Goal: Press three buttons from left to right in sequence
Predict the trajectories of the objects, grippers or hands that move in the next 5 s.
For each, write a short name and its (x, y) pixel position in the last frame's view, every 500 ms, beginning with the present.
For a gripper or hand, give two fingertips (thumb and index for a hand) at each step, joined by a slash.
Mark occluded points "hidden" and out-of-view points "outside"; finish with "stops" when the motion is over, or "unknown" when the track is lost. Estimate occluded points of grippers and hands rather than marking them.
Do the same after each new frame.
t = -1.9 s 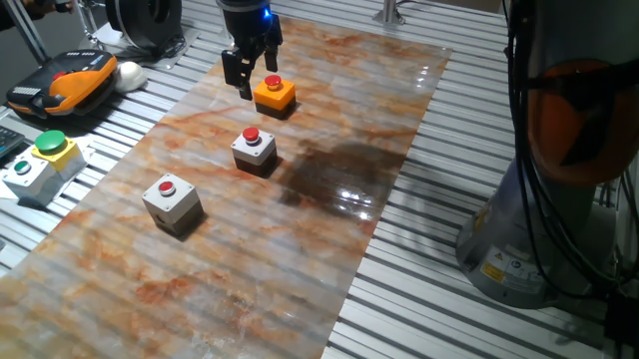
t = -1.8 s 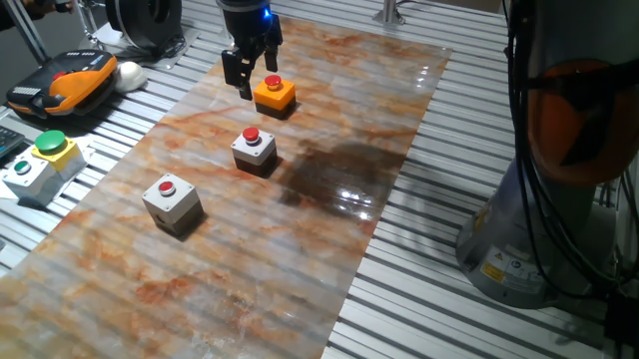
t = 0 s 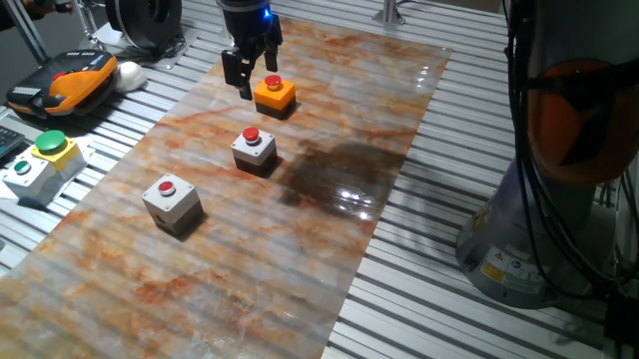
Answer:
gripper: (247, 97)/(272, 71) (247, 97)/(272, 71) (248, 94)/(270, 79) (254, 90)/(265, 84) (260, 87)/(260, 87) (264, 84)/(264, 84) (271, 76)/(271, 76) (282, 73)/(282, 73) (288, 68)/(288, 68) (293, 69)/(293, 69) (296, 70)/(296, 70)

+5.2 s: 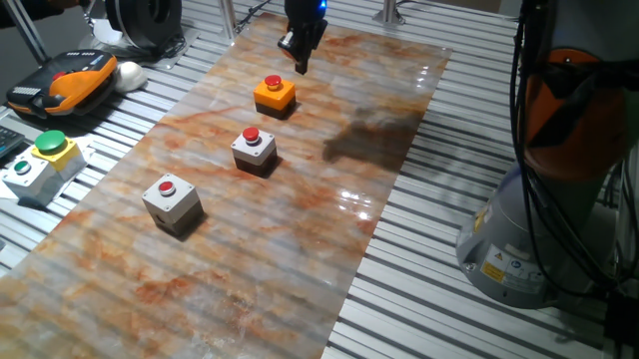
gripper: (300, 72)/(300, 72) (312, 75)/(312, 75) (310, 73)/(310, 73) (303, 70)/(303, 70) (292, 67)/(292, 67) stops

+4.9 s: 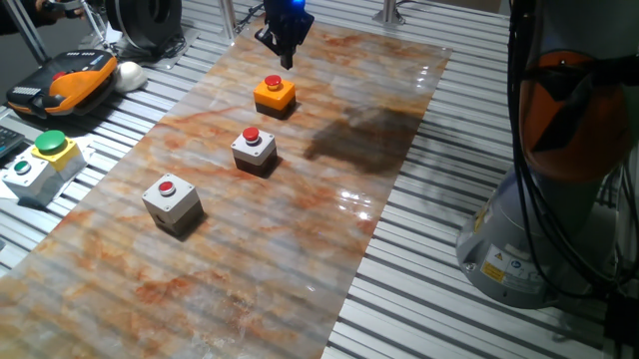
gripper: (287, 67)/(287, 67) (287, 66)/(287, 66) (288, 66)/(288, 66) (288, 66)/(288, 66) (291, 61)/(291, 61) (292, 53)/(292, 53) (293, 46)/(293, 46) (290, 49)/(290, 49) (286, 48)/(286, 48) (284, 55)/(284, 55) (280, 58)/(280, 58)

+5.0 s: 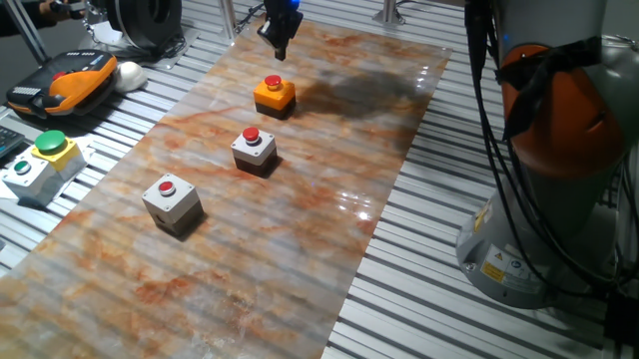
operator's hand: (66, 7)/(79, 15) (64, 9)/(77, 17) (64, 10)/(77, 18) (64, 12)/(77, 20) (64, 13)/(77, 21) (64, 13)/(77, 21) (64, 11)/(77, 19) (60, 0)/(68, 4) outside outside outside
gripper: (279, 59)/(279, 59) (276, 62)/(276, 62) (274, 66)/(274, 66) (273, 70)/(273, 70) stops

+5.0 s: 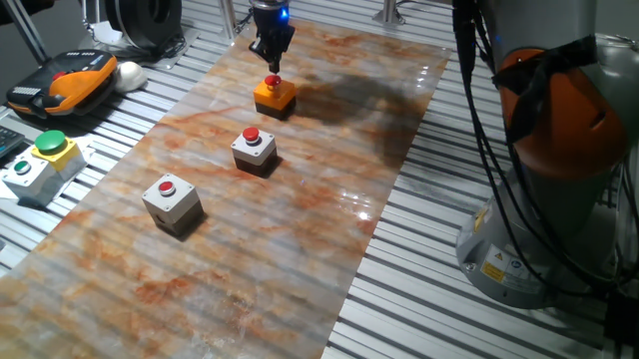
gripper: (274, 71)/(274, 71) (272, 70)/(272, 70) (271, 72)/(271, 72) (271, 74)/(271, 74) (271, 77)/(271, 77) (271, 79)/(271, 79) (271, 80)/(271, 80) (270, 74)/(270, 74) (262, 72)/(262, 72) (256, 81)/(256, 81) (256, 83)/(256, 83)

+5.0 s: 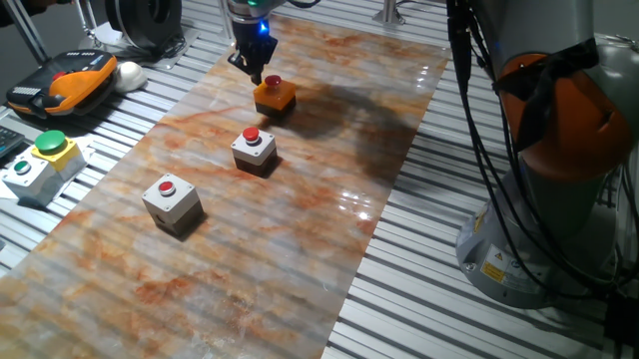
operator's hand: outside outside outside (55, 0)/(62, 3) (55, 1)/(63, 5) (56, 3)/(65, 8) (56, 4)/(66, 11) (54, 4)/(64, 11) (53, 5)/(63, 12) stops
gripper: (256, 83)/(256, 83) (255, 84)/(255, 84) (252, 87)/(252, 87) (253, 93)/(253, 93) (256, 102)/(256, 102) (259, 104)/(259, 104) (260, 114)/(260, 114) (254, 115)/(254, 115) (251, 117)/(251, 117) (247, 121)/(247, 121) (249, 127)/(249, 127)

